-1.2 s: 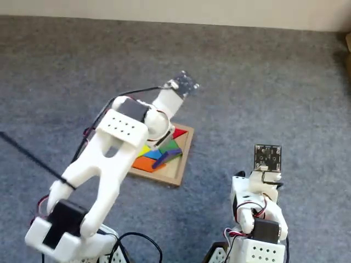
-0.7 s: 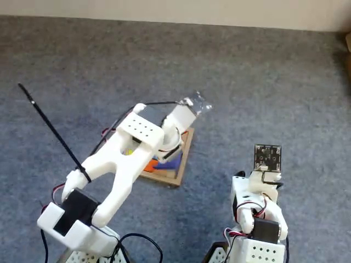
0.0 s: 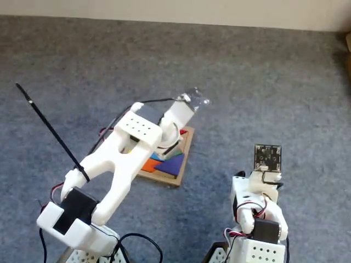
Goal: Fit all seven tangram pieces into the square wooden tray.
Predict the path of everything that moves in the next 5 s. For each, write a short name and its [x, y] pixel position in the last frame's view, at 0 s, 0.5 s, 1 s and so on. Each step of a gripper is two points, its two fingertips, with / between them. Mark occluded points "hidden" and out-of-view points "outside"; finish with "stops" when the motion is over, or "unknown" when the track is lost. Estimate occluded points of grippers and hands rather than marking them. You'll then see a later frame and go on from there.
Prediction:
left gripper: [157, 155]/[162, 159] [159, 161]/[164, 164] [160, 161]/[164, 164] [160, 162]/[164, 165] [163, 167]/[168, 171] [149, 157]/[153, 161] [138, 152]/[143, 156] [136, 152]/[141, 156] [125, 158]/[131, 161] [112, 164]/[119, 167] [97, 173]/[104, 174]

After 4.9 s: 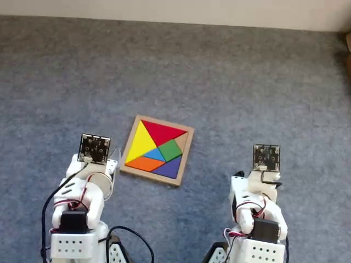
left gripper: [98, 172]/[104, 173] [96, 177]/[103, 178] [97, 183]/[103, 184] stops

